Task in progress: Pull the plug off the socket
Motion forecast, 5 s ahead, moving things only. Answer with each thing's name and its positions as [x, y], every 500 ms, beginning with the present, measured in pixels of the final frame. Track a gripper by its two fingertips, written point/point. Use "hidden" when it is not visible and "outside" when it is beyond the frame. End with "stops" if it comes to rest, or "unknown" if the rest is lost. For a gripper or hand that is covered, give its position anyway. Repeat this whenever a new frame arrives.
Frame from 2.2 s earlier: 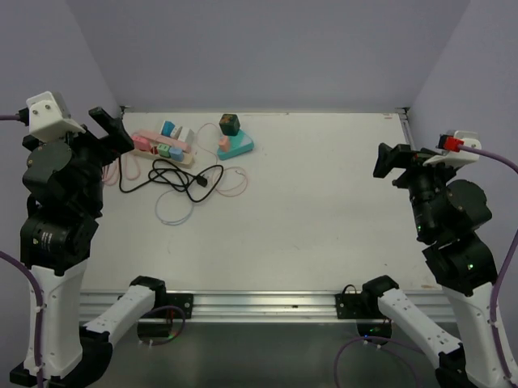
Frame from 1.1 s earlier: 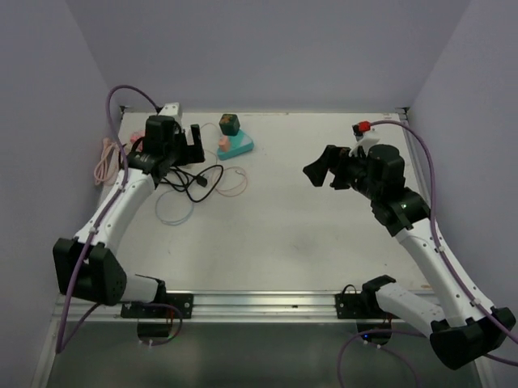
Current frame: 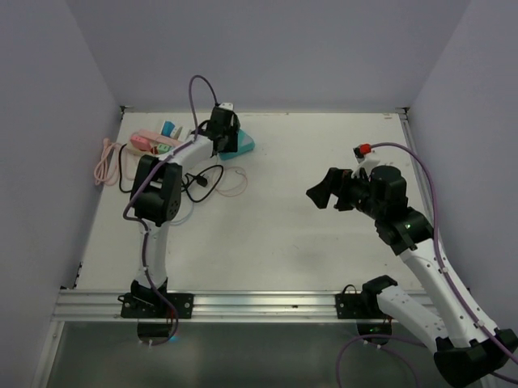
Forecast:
teal triangular socket: [236, 146] [249, 151] [271, 181] [274, 195] [278, 208] [279, 214] [279, 214] [278, 214] [277, 214] [277, 213] [283, 210]
dark green cube adapter: [230, 124] [240, 130] [264, 160] [268, 173] [272, 185] [274, 191] [274, 191] [274, 191] [274, 191] [274, 191] [277, 188]
robot's left gripper: [221, 147]/[234, 147] [238, 154]/[245, 155] [256, 185]/[263, 187] [261, 216]/[270, 219] [253, 210]/[277, 217] [250, 209]/[275, 216] [251, 211]/[275, 218] [257, 210]/[279, 217] [258, 209]/[271, 212] [262, 211]/[270, 213] [273, 208]/[281, 208]
robot's right gripper: [308, 191]/[332, 190] [310, 197]/[334, 195] [307, 201]/[330, 201] [303, 207]/[324, 212] [302, 208]/[322, 216] [303, 208]/[323, 218] [299, 211]/[319, 221] [297, 209]/[316, 218] [293, 210]/[312, 219] [288, 211]/[306, 219] [285, 207]/[299, 216]

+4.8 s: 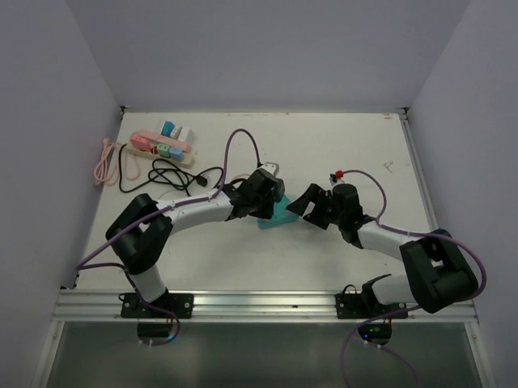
teal triangular socket: [278, 213] [287, 207] [291, 206] [292, 206] [291, 206] [292, 204] [304, 195] [315, 201] [310, 196] [307, 202] [304, 199]
dark green cube adapter: [274, 191] [280, 185] [282, 185] [279, 186] [276, 187] [274, 185] [289, 176] [302, 183] [292, 178] [288, 187] [283, 185]
salmon charger plug with thin cable: hidden [278, 211] [281, 212] [281, 212] [279, 214] [276, 213] [261, 199] [249, 199] [249, 226] [254, 229] [254, 225]
robot's left gripper: [265, 211]/[272, 213] [276, 208]/[283, 207] [280, 209]/[287, 207] [280, 209]/[287, 207] [277, 210]/[284, 207] [275, 210]/[282, 207] [258, 197]/[264, 194] [246, 196]/[253, 193] [247, 223]/[254, 221] [243, 224]/[258, 220] [233, 215]/[255, 211]
robot's right gripper: [287, 207]/[303, 216] [287, 209]/[300, 219] [291, 201]/[299, 210] [291, 205]/[295, 210] [292, 206]/[296, 210] [291, 205]/[295, 208] [301, 196]/[306, 200] [313, 202]/[320, 206] [308, 197]/[314, 199] [306, 204]/[312, 205] [302, 201]/[309, 201]

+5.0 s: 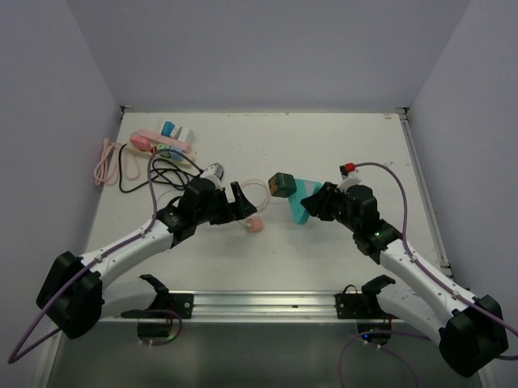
teal triangular socket: [303, 199] [299, 200] [298, 201] [298, 203] [298, 208] [294, 205] [287, 199] [282, 198] [279, 196] [278, 195] [277, 200]
dark green cube adapter: [282, 185] [277, 188] [276, 188] [276, 190] [275, 196] [270, 193] [263, 189] [258, 188] [257, 187] [258, 183] [266, 182]
robot's left gripper: [233, 214]/[255, 209] [243, 194]/[264, 190] [258, 189]/[279, 182] [270, 195]/[285, 190] [268, 203]/[281, 196] [263, 200]/[275, 191] [255, 195]/[267, 187] [251, 195]/[263, 187] [251, 196]/[264, 188] [251, 187]/[266, 186] [259, 178]/[272, 185]
robot's right gripper: [302, 201]/[309, 201] [298, 202]/[305, 202] [297, 203]/[304, 203] [297, 202]/[304, 202] [300, 208]/[306, 209] [298, 204]/[304, 204] [293, 197]/[299, 197] [286, 198]/[291, 198] [287, 198]/[301, 201] [296, 177]/[318, 177] [281, 190]/[302, 188]

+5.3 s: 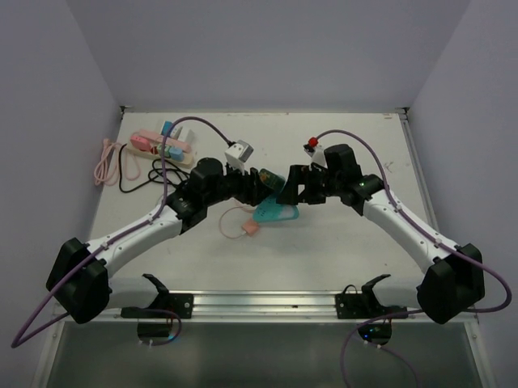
teal triangular socket: [277, 204] [279, 201] [287, 202] [291, 203] [289, 202] [306, 197] [324, 193] [338, 188] [348, 183] [358, 178] [365, 175]
dark green cube adapter: [271, 181] [270, 182] [275, 185] [278, 187] [275, 189] [261, 202] [249, 212] [249, 211] [247, 214] [245, 218] [244, 221]
salmon charger plug with thin cable: [251, 227] [251, 227] [251, 227] [251, 227] [251, 227] [251, 228] [252, 229] [256, 232] [258, 235] [260, 238] [261, 240]
robot's left gripper: [260, 182]/[273, 190] [259, 182]/[271, 191] [258, 175]/[277, 191] [271, 178]/[288, 192] [270, 183]/[283, 193] [243, 187]/[257, 196] [242, 210]/[256, 214] [240, 207]/[259, 210] [225, 194]/[249, 197] [209, 195]/[236, 196] [206, 195]/[233, 195]
robot's right gripper: [277, 200]/[296, 199] [277, 203]/[283, 202] [285, 204]/[292, 203] [287, 206]/[294, 205] [288, 206]/[295, 204] [320, 203]/[328, 203] [317, 197]/[324, 199] [336, 188]/[341, 192] [360, 171]/[363, 178] [361, 167]/[370, 185] [374, 167]/[392, 187]

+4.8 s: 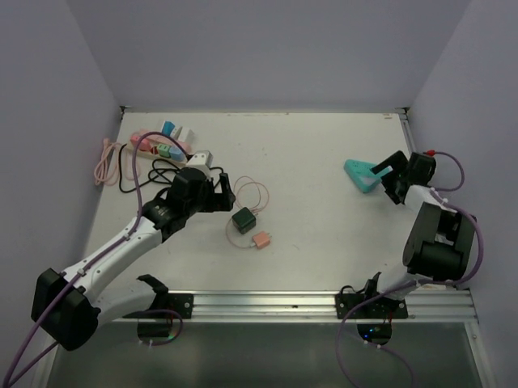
dark green cube adapter: [244, 221] [244, 221] [244, 221] [244, 221] [250, 224] [257, 228] [261, 230] [262, 232] [277, 221] [304, 190] [304, 190]
salmon charger plug with thin cable: [261, 240] [261, 240] [261, 240] [261, 240] [266, 243] [271, 246] [277, 250] [282, 252] [297, 239] [324, 213] [324, 213]
beige power strip with red sockets: [160, 155] [160, 155] [160, 155] [160, 155] [192, 168] [227, 183] [233, 190] [220, 190] [221, 194] [234, 202] [241, 209]
pink cube adapter: [141, 142] [141, 142] [141, 142] [141, 142] [179, 151] [220, 161] [229, 165] [216, 165] [218, 169] [234, 176] [245, 182]
black power cord: [172, 176] [172, 176] [172, 176] [172, 176] [184, 186] [197, 196] [202, 201] [199, 203] [199, 206] [203, 211] [204, 212]
robot's left gripper: [207, 197]/[234, 197] [192, 180]/[219, 174] [178, 162]/[200, 150] [175, 164]/[193, 154] [173, 185]/[181, 180] [210, 209]/[223, 209] [236, 217]/[249, 219] [211, 217]/[224, 218] [209, 221]/[222, 221] [228, 233]/[241, 236] [231, 213]/[257, 219]
robot's right gripper: [372, 169]/[386, 190] [339, 168]/[362, 180] [311, 197]/[333, 199] [307, 201]/[329, 201] [296, 211]/[317, 209] [261, 218]/[282, 208] [264, 214]/[285, 204] [252, 261]/[260, 253] [277, 228]/[283, 225] [292, 199]/[304, 197] [287, 199]/[308, 197]

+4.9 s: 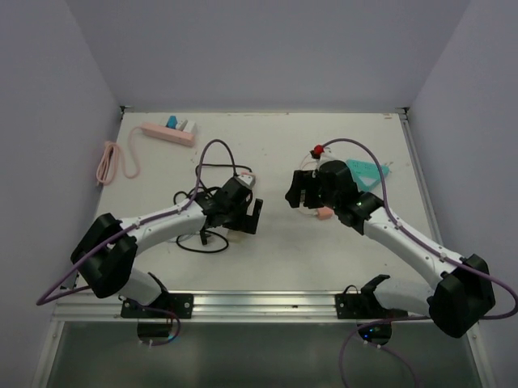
beige power strip with red sockets: [240, 209] [242, 209] [243, 209] [257, 209] [257, 213] [256, 215] [259, 216] [272, 217] [286, 213] [293, 206] [294, 205]
pink cube adapter: [245, 182] hidden hidden [257, 183] [256, 188] [253, 190] [250, 192] [259, 195] [270, 193] [275, 187] [276, 185]
light green plug: hidden hidden hidden [248, 210] [246, 215] [245, 218] [248, 221] [260, 225] [274, 223] [279, 218] [280, 216]
light blue plug: hidden [234, 221] [234, 221] [245, 223] [245, 228] [244, 231] [247, 234] [261, 240] [276, 238] [282, 233] [282, 231]
black power cord: [204, 212] [204, 212] [204, 212] [206, 213] [206, 213] [206, 213] [207, 213] [209, 213] [213, 212] stops
robot's left gripper: [230, 221]/[255, 228] [224, 210]/[249, 214] [236, 213]/[246, 214] [249, 211]/[257, 211] [248, 216]/[256, 217] [247, 218]/[255, 219] [245, 220]/[252, 220] [243, 213]/[265, 211] [243, 211]/[262, 210] [256, 197]/[272, 198] [264, 203]/[279, 205]
robot's right gripper: [286, 196]/[308, 194] [285, 206]/[304, 207] [276, 209]/[294, 213] [266, 213]/[283, 218] [259, 209]/[275, 216] [251, 204]/[262, 211] [253, 208]/[259, 211] [266, 209]/[273, 210] [282, 206]/[290, 206] [285, 200]/[294, 199] [287, 198]/[295, 197]

